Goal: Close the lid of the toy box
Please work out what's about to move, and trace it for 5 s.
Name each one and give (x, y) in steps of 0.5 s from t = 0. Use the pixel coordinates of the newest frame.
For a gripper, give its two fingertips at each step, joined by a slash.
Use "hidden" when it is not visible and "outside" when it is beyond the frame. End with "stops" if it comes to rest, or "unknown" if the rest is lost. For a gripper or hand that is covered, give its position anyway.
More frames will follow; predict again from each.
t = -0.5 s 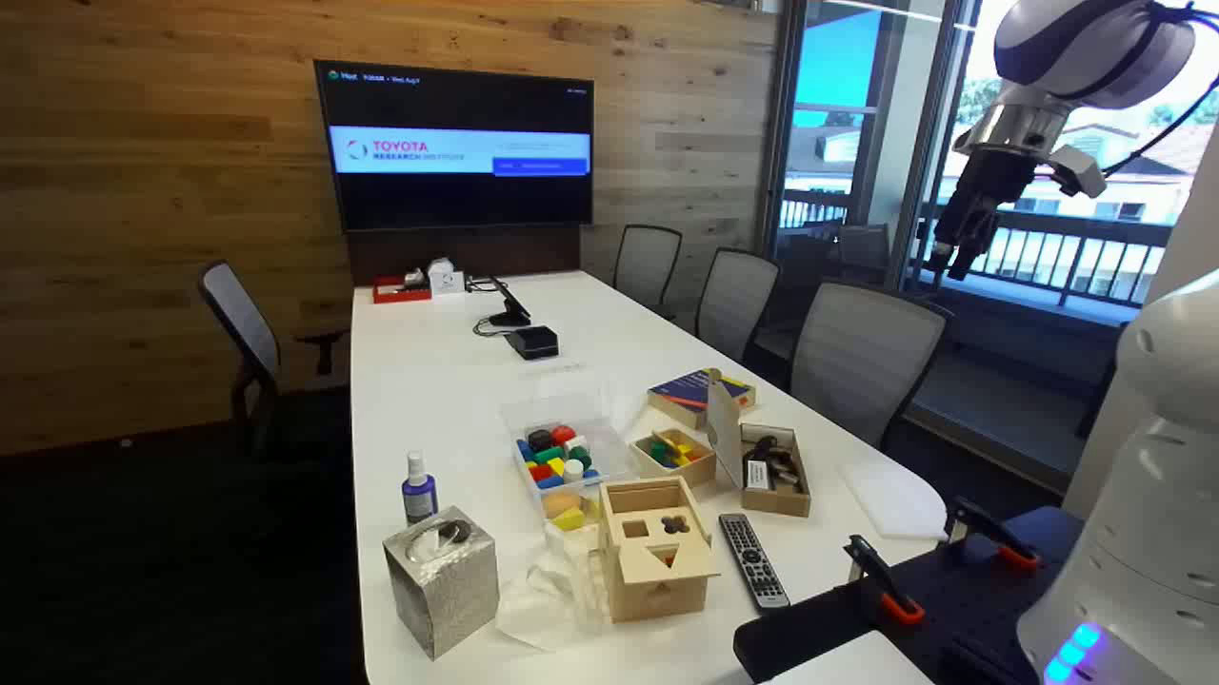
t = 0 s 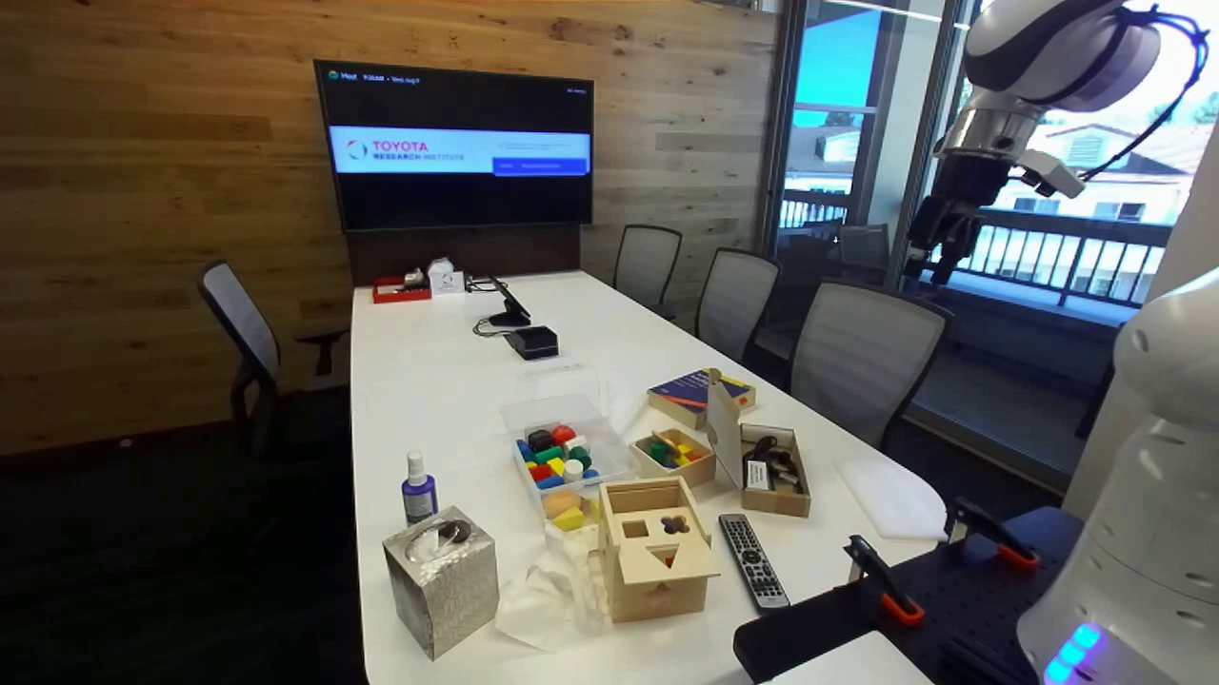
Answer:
gripper: (934, 283)/(909, 277) (826, 303)/(781, 293) (748, 366)/(687, 360) (726, 429)/(660, 423) (707, 485)/(643, 478) (699, 536)/(633, 532) (705, 570)/(639, 570) (697, 572)/(633, 572) (693, 560)/(631, 564) (681, 520)/(625, 529) (673, 514)/(617, 520)

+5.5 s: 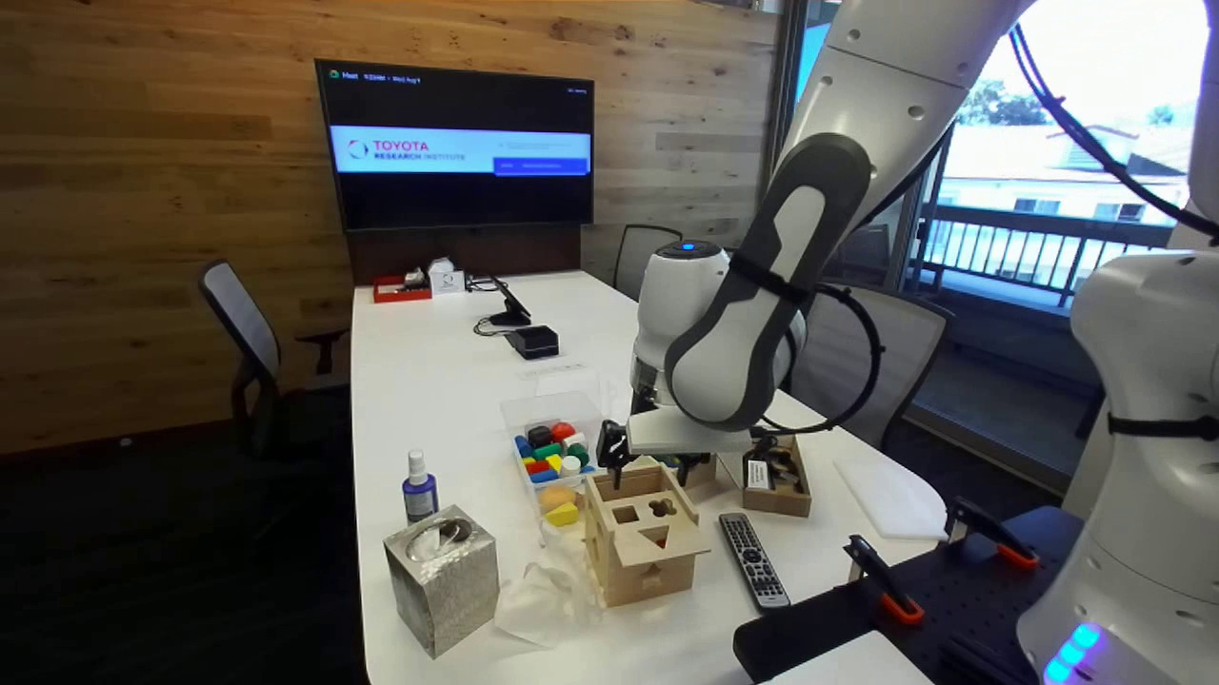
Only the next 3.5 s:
wooden lid with shape holes: (653, 527) (653, 527) (652, 526) (651, 525) (646, 515) (640, 503) stops
gripper: (676, 478)/(617, 481) (696, 515)/(630, 515) (709, 549)/(646, 551) (703, 562)/(642, 565) (694, 559)/(635, 564) (682, 535)/(627, 539) (676, 527)/(622, 530) (673, 452)/(619, 455)

